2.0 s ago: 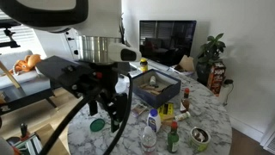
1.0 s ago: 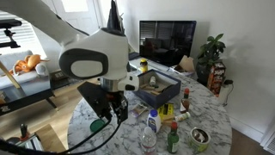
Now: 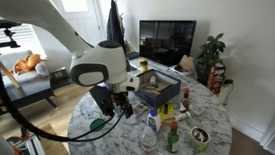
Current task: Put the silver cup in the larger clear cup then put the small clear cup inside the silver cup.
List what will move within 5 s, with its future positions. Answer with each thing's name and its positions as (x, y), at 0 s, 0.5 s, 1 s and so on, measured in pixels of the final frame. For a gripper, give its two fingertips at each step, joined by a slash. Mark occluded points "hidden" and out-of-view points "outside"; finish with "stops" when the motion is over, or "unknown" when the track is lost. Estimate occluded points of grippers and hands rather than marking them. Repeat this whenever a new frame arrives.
silver cup: (118, 108) (118, 108) (118, 108) (118, 108) (118, 108) (119, 108) (122, 103) (122, 91) (121, 83) stops
gripper: (128, 117)/(118, 106) (125, 114)/(118, 104) (125, 111)/(118, 101) (123, 109)/(116, 99) (122, 113)/(118, 105) (122, 111)/(121, 109) (125, 108)/(125, 108) (125, 90)/(125, 89) (123, 81)/(123, 81) (121, 79)/(121, 79) (121, 82)/(121, 82)

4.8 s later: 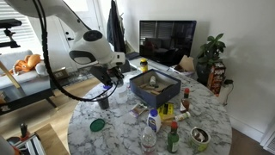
silver cup: (118, 81) (120, 86) (122, 91) (126, 88) (124, 89) stops
large clear cup: (122, 93) (122, 93) (123, 93) (126, 89) stops
gripper: (120, 80)/(120, 80) (122, 85)/(121, 84) (123, 91)/(118, 86) (117, 95)/(110, 87) (115, 94)/(108, 86) (105, 104)/(98, 95) (103, 104)/(97, 95) (103, 105)/(98, 95) (102, 105)/(98, 96) (101, 103)/(99, 100) (100, 102)/(100, 101)

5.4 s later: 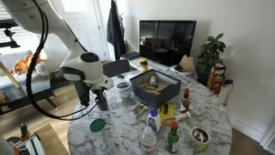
small clear cup with dark contents: (102, 103) (107, 98) (109, 92) (111, 89) (116, 86) (120, 83) (123, 84) (123, 88) stops
gripper: (101, 102)/(101, 101) (108, 95)/(107, 94) (108, 91)/(108, 90) (112, 81)/(111, 80) (113, 72)/(112, 71) (122, 74)/(122, 73) (122, 81)/(122, 81) (122, 84)/(120, 82) (125, 83)/(120, 77) (127, 81)/(122, 73) (123, 76)/(118, 69)

